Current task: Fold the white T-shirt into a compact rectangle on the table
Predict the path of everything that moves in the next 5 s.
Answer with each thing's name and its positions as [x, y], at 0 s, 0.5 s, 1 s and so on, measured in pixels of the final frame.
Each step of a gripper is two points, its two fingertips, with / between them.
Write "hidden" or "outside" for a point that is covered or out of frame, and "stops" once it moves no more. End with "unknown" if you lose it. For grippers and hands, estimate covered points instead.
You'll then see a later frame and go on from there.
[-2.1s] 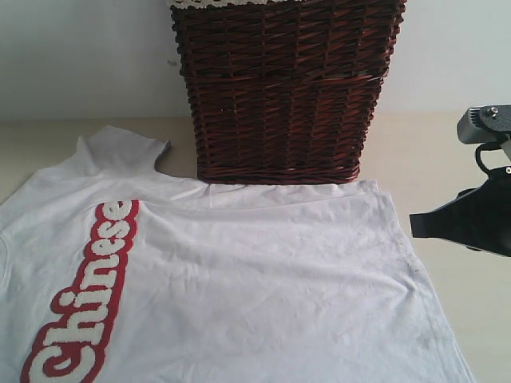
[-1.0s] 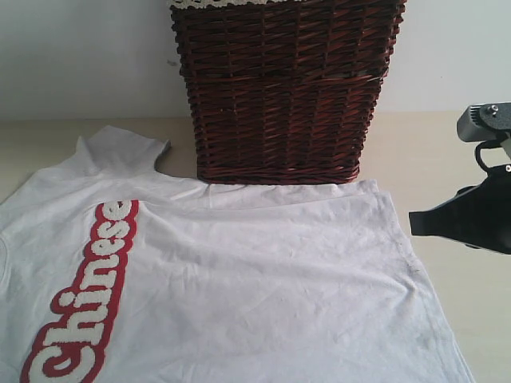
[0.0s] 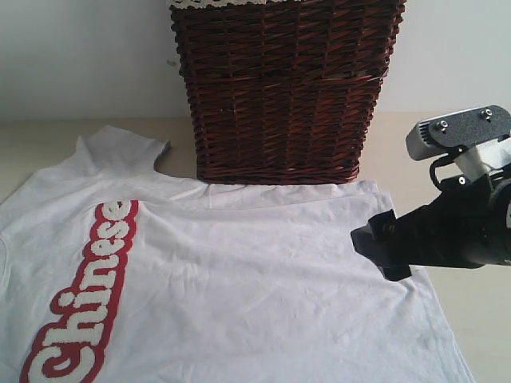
robot's right gripper: [354, 242]/[429, 218] [380, 247]/[437, 186] [433, 282]/[428, 199] [414, 257]/[405, 179] [416, 260]/[412, 187] [430, 294]/[415, 230] [413, 294]/[400, 237] [412, 299]/[399, 242] [418, 307]/[401, 250] [417, 306]/[403, 250] [411, 276]/[410, 272]

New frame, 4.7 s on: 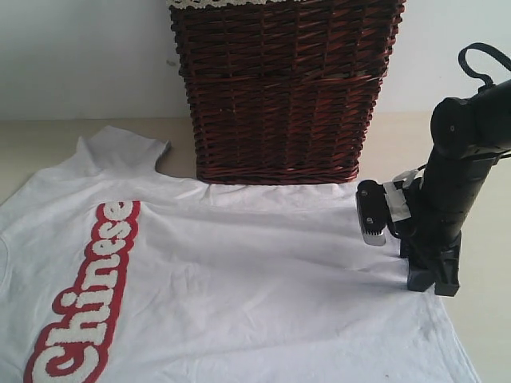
white T-shirt with red lettering: [211, 281] [212, 280] [213, 280] [213, 278] [213, 278] [213, 277] [212, 276] [212, 276] [208, 268] [198, 231] [226, 157]
robot's right gripper: [415, 293]/[408, 259] [411, 276]/[410, 271] [410, 274]/[409, 270] [405, 263]/[405, 258] [401, 255]/[400, 251] [398, 251]/[397, 247] [398, 251]/[397, 247] [398, 250]/[397, 246] [406, 252]/[406, 247] [434, 182]/[434, 177] [509, 95]/outside

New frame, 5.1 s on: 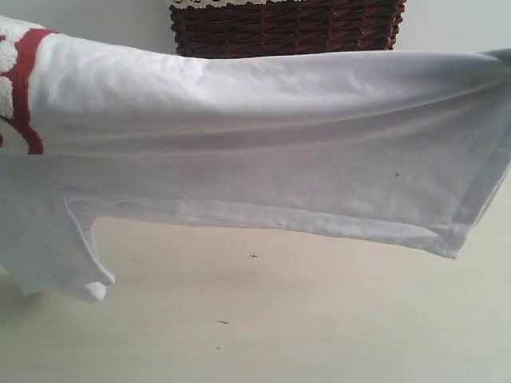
white T-shirt with red lettering: [235, 144] [239, 167] [244, 190] [216, 214] [188, 238] [171, 252] [171, 252] [171, 252] [171, 252] [171, 255] [175, 266]
robot's left gripper: outside outside outside outside outside outside [9, 232]/[10, 232] [64, 344]/[64, 344] [70, 349]/outside [70, 381]/outside outside
robot's right gripper: outside outside outside [467, 212]/[468, 207] [386, 153]/[393, 142] [379, 142]/[399, 122] [388, 179]/[388, 178] [384, 189]/[385, 189] stops

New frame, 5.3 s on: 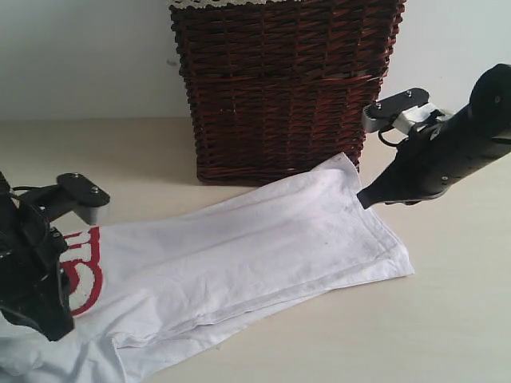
white T-shirt with red lettering: [182, 277] [182, 277] [188, 274] [199, 279] [212, 288] [217, 292] stops
robot's left gripper: [59, 326]/[68, 338] outside [3, 275]/[4, 275] [19, 209]/[19, 209] [48, 219]/[49, 219] [84, 319]/[85, 319] outside/[2, 381] [11, 305]/[40, 316] [38, 259]/[61, 267] [5, 233]/[42, 240] outside/[24, 321]
robot's right gripper: [385, 197]/[385, 197] [361, 228]/[361, 228] [364, 241]/[364, 241] [421, 292]/[421, 292] [432, 282]/[433, 282] [415, 264]/[415, 264] [408, 264]/[408, 264] [404, 263]/[404, 263] [403, 260]/[403, 260] stops

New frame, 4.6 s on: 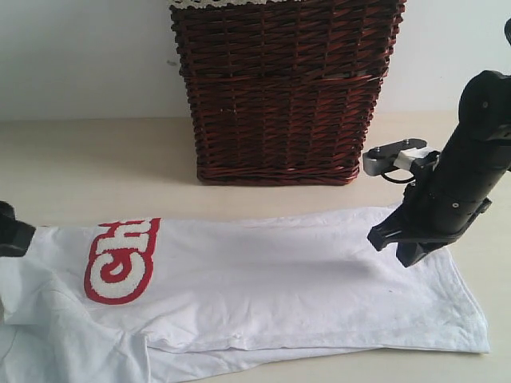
robot's left gripper: outside/[28, 244] outside/[33, 319] [7, 293]/[44, 294] [3, 292]/[40, 293] outside/[36, 286] outside outside outside outside outside outside

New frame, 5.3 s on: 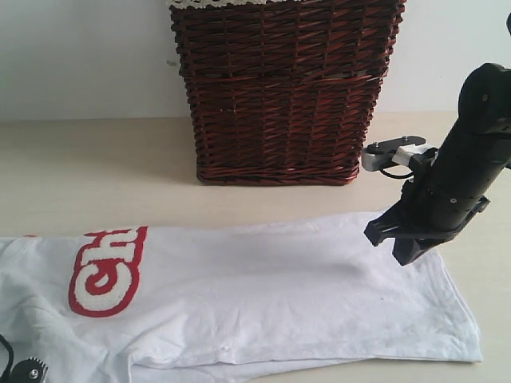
white T-shirt with red lettering: [212, 301] [208, 308] [208, 308] [207, 308] [204, 307] [204, 307] [204, 307] [204, 307] [204, 307] [193, 301] [180, 294]
robot's left gripper: outside outside [34, 321]/[35, 323] [36, 332]/[36, 332] [10, 268]/[45, 277] outside outside/[3, 323] outside/[9, 329] outside/[4, 316] outside outside
robot's right gripper: [398, 260]/[399, 260] [398, 260]/[399, 260] [397, 258]/[398, 258] [395, 250]/[395, 250] [393, 245]/[393, 245] [391, 245]/[391, 245] [390, 245]/[390, 245] stops

